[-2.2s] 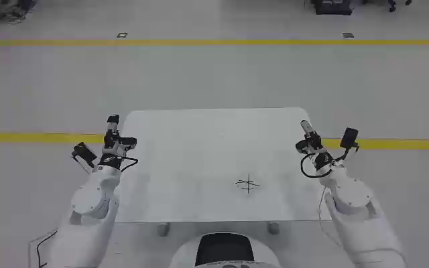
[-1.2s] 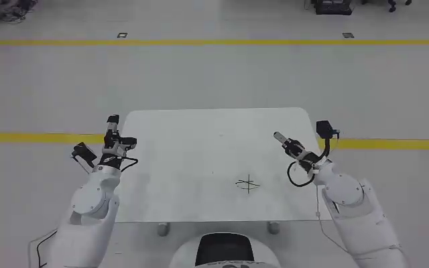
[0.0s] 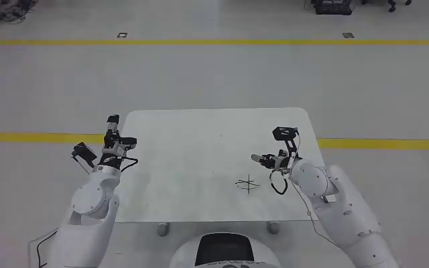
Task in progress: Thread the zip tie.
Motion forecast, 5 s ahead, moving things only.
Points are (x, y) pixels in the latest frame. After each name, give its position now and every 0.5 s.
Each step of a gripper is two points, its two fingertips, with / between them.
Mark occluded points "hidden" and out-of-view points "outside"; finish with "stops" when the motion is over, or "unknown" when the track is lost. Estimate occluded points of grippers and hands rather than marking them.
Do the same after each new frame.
robot's right gripper: (251, 156)/(281, 156) (244, 171)/(273, 155) (245, 173)/(272, 154) (250, 176)/(272, 149) (247, 180)/(268, 152) (241, 190)/(256, 159) (239, 191)/(253, 161) (236, 192)/(250, 162) (239, 192)/(252, 163) (239, 194)/(252, 165) (241, 192)/(255, 164)

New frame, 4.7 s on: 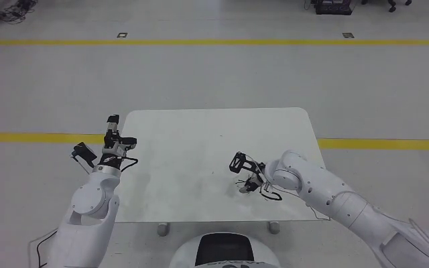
robot's right gripper: (240, 193)/(254, 164) (242, 190)/(254, 167) (242, 186)/(249, 173) (242, 186)/(247, 176) (242, 185)/(246, 177) (242, 185)/(245, 178) (242, 186)/(245, 178) (242, 184)/(245, 177) (241, 184)/(244, 177) (242, 177)/(243, 177) (245, 174)/(245, 174)

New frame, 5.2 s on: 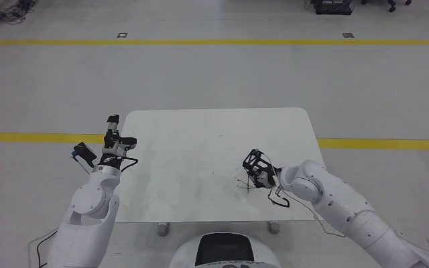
black zip tie: (249, 178) (245, 178) (244, 179) (243, 177) (242, 170) (242, 164) (241, 161) (241, 155) (242, 153) (240, 152) (237, 152)
robot's left gripper: (130, 140)/(114, 117) (130, 140)/(114, 117) (130, 140)/(114, 117) (130, 140)/(114, 117) (132, 139)/(116, 116) (160, 144)/(169, 133) (177, 147)/(200, 146) (175, 146)/(208, 158) (183, 144)/(219, 167) (186, 141)/(220, 166) (197, 143)/(224, 172)
robot's right gripper: (249, 177)/(249, 176) (245, 177)/(245, 177) (243, 179)/(243, 179) (242, 176)/(242, 176) (241, 175)/(241, 175) (240, 166)/(241, 166) (240, 161)/(240, 161) (240, 156)/(240, 156) (240, 153)/(240, 154) (239, 152)/(239, 152) (235, 153)/(236, 153)

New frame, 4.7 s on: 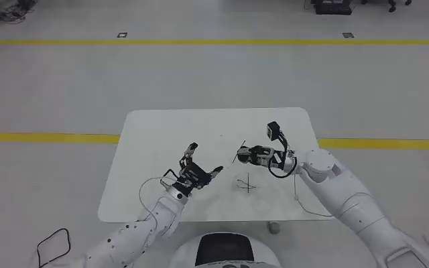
black zip tie: (239, 151) (236, 153) (234, 154) (231, 155) (231, 153) stops
robot's left gripper: (191, 142)/(221, 168) (204, 145)/(228, 176) (211, 144)/(230, 176) (213, 140)/(227, 172) (211, 136)/(225, 168) (210, 134)/(224, 167) (216, 139)/(224, 162) (218, 140)/(225, 160) (220, 142)/(225, 158) (222, 147)/(225, 155) (224, 148)/(226, 157)

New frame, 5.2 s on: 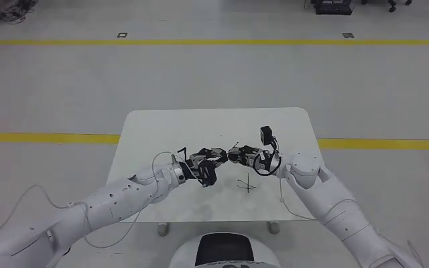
black zip tie: (229, 152) (229, 151) (228, 151) (227, 151) (221, 150) (213, 148) (207, 145) (211, 146) (212, 147) (208, 149) (212, 155)
robot's left gripper: (224, 149)/(226, 156) (225, 152)/(226, 155) (226, 154)/(226, 154) (226, 153)/(226, 154) (221, 153)/(221, 154) (214, 147)/(214, 147) (208, 142)/(208, 143) (210, 143)/(210, 143) (210, 145)/(210, 145) (205, 146)/(205, 146) (207, 151)/(207, 151)
robot's right gripper: (229, 151)/(229, 151) (229, 150)/(229, 150) (228, 150)/(228, 150) (228, 150)/(228, 151) (234, 140)/(237, 162) (235, 141)/(239, 163) (235, 141)/(239, 163) (235, 141)/(239, 163) (235, 141)/(239, 163) (235, 141)/(239, 163) (243, 149)/(243, 164)

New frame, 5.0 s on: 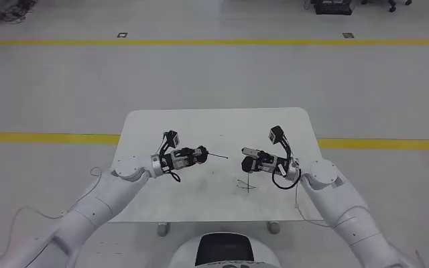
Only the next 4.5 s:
black zip tie: (212, 155) (215, 156) (217, 157) (220, 160) (223, 163) (224, 163) (224, 163) (224, 163) (225, 163) (228, 167)
robot's left gripper: (207, 151)/(207, 151) (209, 151)/(209, 151) (211, 153)/(210, 153) (213, 158)/(213, 157) (216, 160)/(216, 160) (216, 159)/(216, 159) (217, 159)/(217, 159) (217, 160)/(217, 159) (217, 160)/(217, 160) (218, 172)/(214, 153)
robot's right gripper: (243, 149)/(243, 164) (244, 154)/(241, 167) (245, 158)/(240, 171) (247, 158)/(240, 172) (238, 162)/(236, 168) (237, 164)/(236, 167) stops

